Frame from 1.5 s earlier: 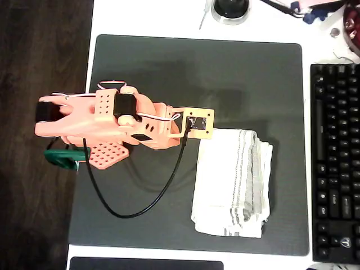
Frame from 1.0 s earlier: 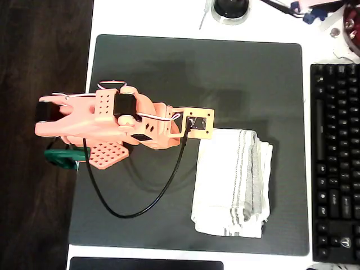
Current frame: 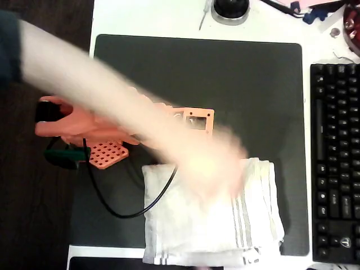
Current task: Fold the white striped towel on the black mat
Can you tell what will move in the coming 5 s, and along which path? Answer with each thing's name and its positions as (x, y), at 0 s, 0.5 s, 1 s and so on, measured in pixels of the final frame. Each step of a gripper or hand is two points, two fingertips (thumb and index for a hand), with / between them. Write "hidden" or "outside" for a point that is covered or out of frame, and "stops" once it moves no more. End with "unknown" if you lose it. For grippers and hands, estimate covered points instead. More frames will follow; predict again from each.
white striped towel: (213, 213) (222, 185) (230, 158) (234, 147) stops
orange robot gripper: (170, 134)/(170, 127) (170, 134)/(170, 127) (170, 134)/(170, 127) (170, 134)/(170, 127) (170, 133)/(170, 127) (177, 127)/(177, 120) (198, 103)/(197, 95) (214, 86)/(212, 75) (223, 78)/(220, 63) (231, 70)/(228, 51) (232, 71)/(230, 51)
hand on the left: (205, 205)/(235, 196) (168, 124)/(194, 115) (130, 42)/(154, 34) outside outside outside outside outside outside outside outside

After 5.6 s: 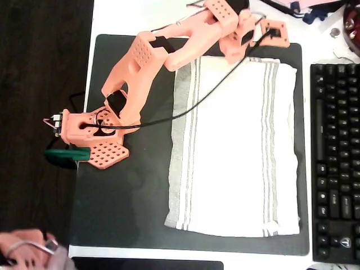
white striped towel: (233, 146) (234, 132) (235, 151) (232, 168) stops
orange robot gripper: (230, 62)/(229, 57) (239, 50)/(238, 46) (246, 101)/(247, 95) (230, 173)/(233, 167) (226, 192)/(231, 183) (234, 190)/(242, 177) (243, 193)/(254, 179) (253, 196)/(267, 182) (274, 188)/(292, 171) (276, 199)/(297, 181) (224, 161)/(235, 145)

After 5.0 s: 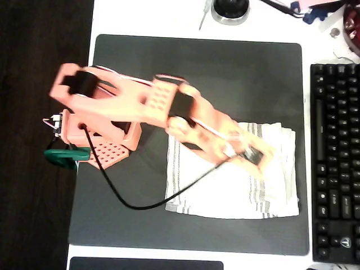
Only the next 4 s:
orange robot gripper: (224, 161)/(235, 145) (179, 147)/(187, 131) (157, 165)/(170, 153) (160, 168)/(171, 156) (157, 164)/(164, 159) (162, 152)/(166, 147) (171, 136)/(172, 129) stops

